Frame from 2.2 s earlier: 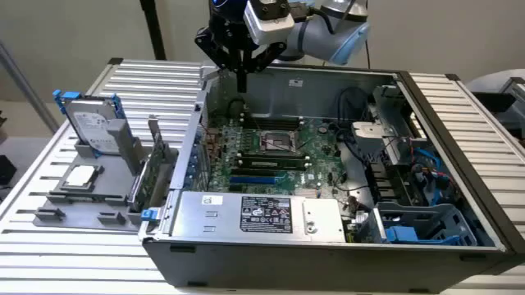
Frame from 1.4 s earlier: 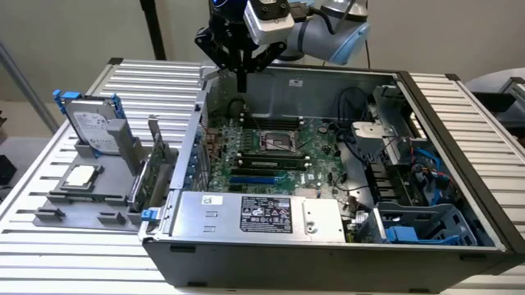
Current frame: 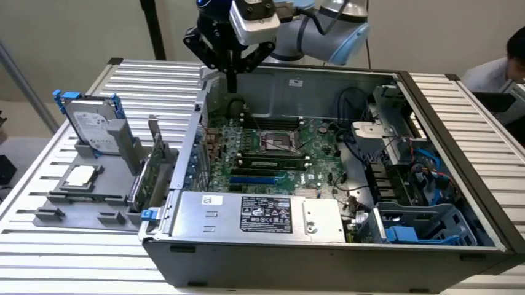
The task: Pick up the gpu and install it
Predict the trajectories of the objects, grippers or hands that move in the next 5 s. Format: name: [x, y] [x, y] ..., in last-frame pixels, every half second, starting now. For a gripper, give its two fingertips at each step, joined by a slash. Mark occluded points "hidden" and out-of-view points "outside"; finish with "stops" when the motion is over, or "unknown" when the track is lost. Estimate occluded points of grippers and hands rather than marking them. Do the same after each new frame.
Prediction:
gripper: [234, 90]/[234, 90] [220, 91]/[220, 91] [205, 92]/[205, 92] [191, 94]/[191, 94] [177, 97]/[177, 97] [164, 99]/[164, 99] [150, 103]/[150, 103] [138, 108]/[138, 108] [133, 116]/[133, 116] stops

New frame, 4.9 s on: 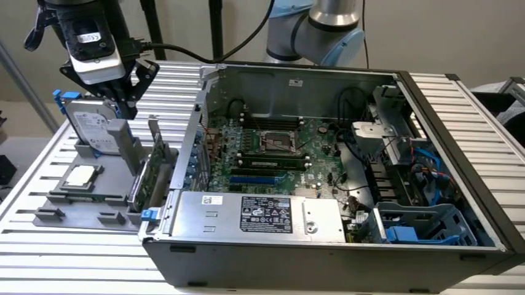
gripper: [131, 118]/[131, 118] [131, 118]/[131, 118] [130, 119]/[130, 119] [128, 122]/[128, 122] [129, 127]/[129, 127] [129, 133]/[129, 133] [130, 141]/[130, 141] [155, 144]/[102, 140] [159, 148]/[107, 144] [162, 152]/[110, 148] [163, 155]/[112, 152]

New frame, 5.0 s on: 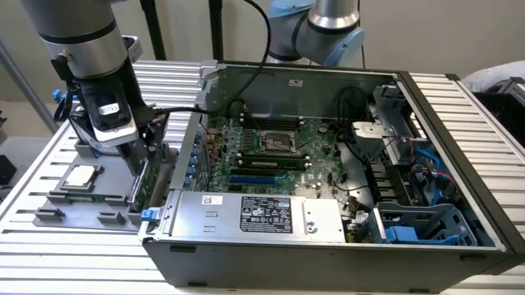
gripper: [163, 155]/[112, 152] [164, 159]/[114, 155] [165, 161]/[116, 157] [164, 162]/[116, 158] [164, 164]/[117, 161] [165, 167]/[119, 164] [166, 169]/[120, 166] [166, 170]/[120, 166] [167, 170]/[120, 166] [146, 172]/[146, 172] [146, 172]/[146, 172]

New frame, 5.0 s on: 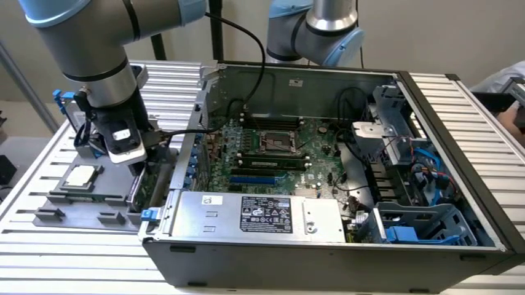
green and black graphics card: [146, 173] [146, 173] [146, 173] [145, 173] [145, 173] [144, 170] [140, 164] [136, 157] [133, 151] [130, 144] [128, 136]
gripper: [146, 172]/[146, 172] [146, 172]/[146, 172] [145, 172]/[145, 172] [144, 172]/[144, 172] [144, 172]/[144, 172] [143, 171]/[143, 171] [140, 164]/[140, 164] [137, 156]/[137, 156] [133, 146]/[133, 146] [129, 136]/[129, 136] [128, 126]/[128, 126]

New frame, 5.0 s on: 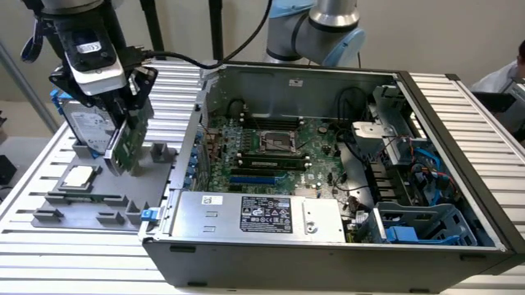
green and black graphics card: [128, 136] [133, 129] [140, 123] [153, 117] [166, 112] [179, 106] [194, 107] [212, 111] [233, 115] [253, 117] [271, 118]
gripper: [128, 126]/[128, 126] [131, 117]/[131, 117] [140, 108]/[140, 108] [151, 98]/[151, 98] [165, 88]/[165, 88] [181, 85]/[181, 85] [199, 86]/[199, 86] [218, 87]/[218, 87] [236, 93]/[236, 93] [254, 98]/[254, 98] [271, 101]/[271, 101]

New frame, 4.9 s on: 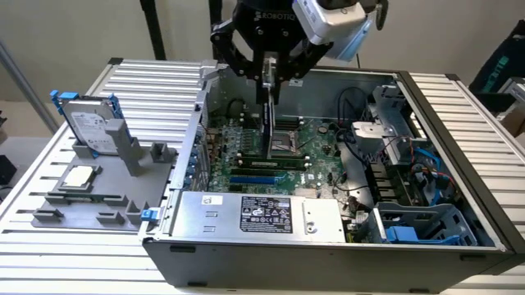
green and black graphics card: [268, 118] [283, 119] [296, 121] [299, 121] stops
gripper: [267, 100]/[267, 100] [283, 103]/[283, 103] [297, 105]/[297, 105] stops

